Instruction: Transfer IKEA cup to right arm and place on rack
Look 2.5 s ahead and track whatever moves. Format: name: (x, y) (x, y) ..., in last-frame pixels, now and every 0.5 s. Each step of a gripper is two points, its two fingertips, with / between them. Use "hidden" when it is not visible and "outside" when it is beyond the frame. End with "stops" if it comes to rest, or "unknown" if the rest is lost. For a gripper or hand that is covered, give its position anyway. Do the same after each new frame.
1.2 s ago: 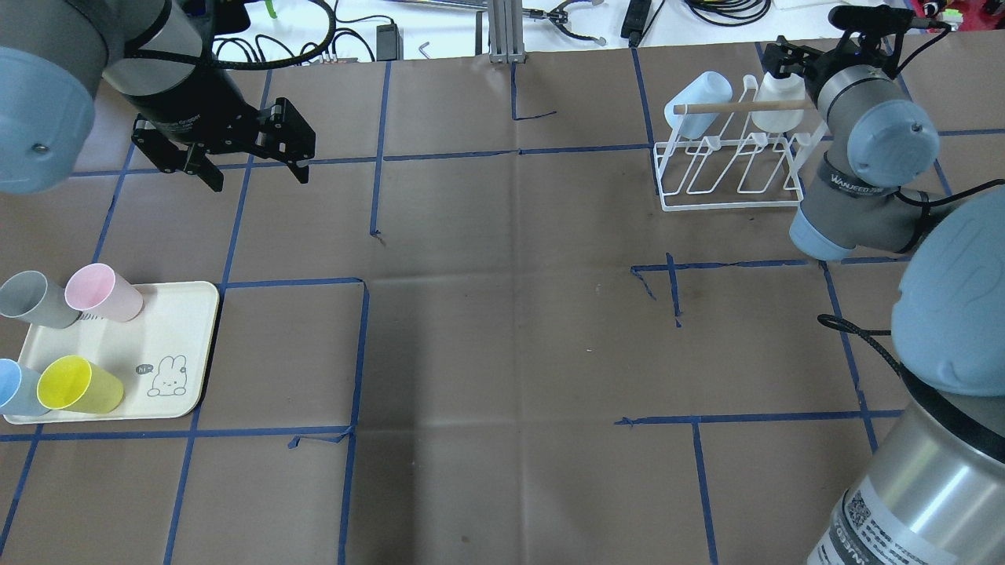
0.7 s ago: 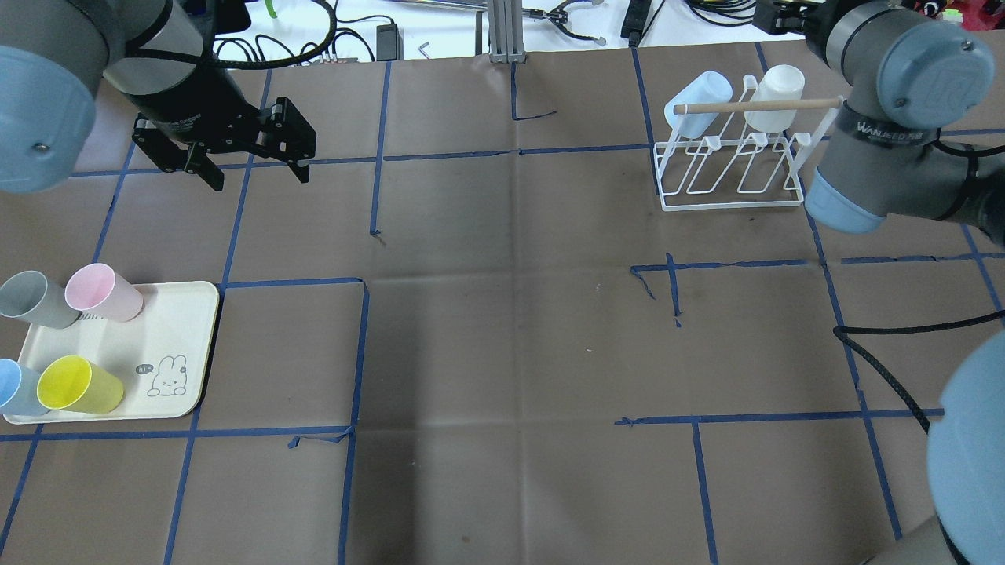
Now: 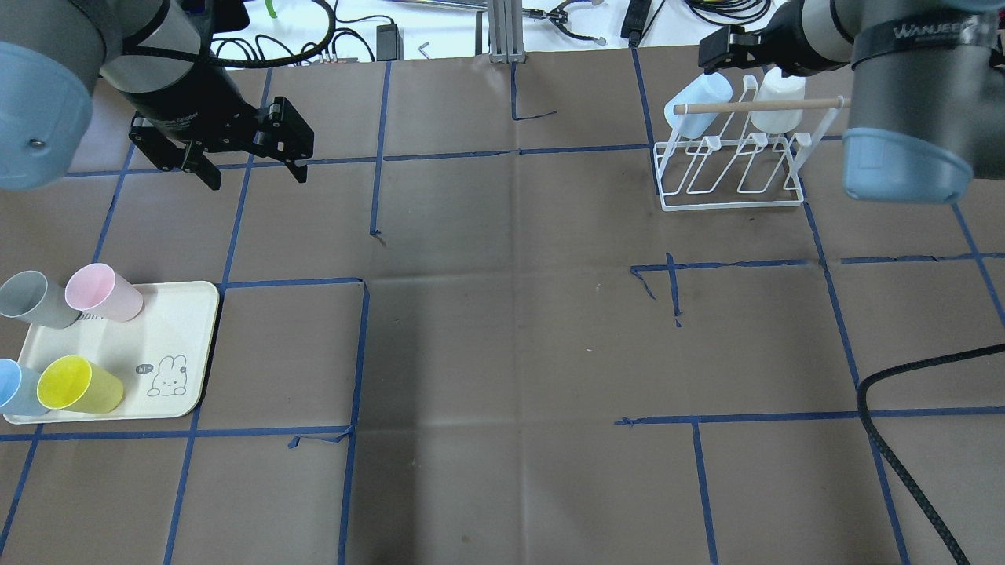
robot's right gripper: (710, 65)/(780, 68) (678, 138)/(753, 141) (683, 161)/(767, 165) (673, 167)/(760, 167) stops

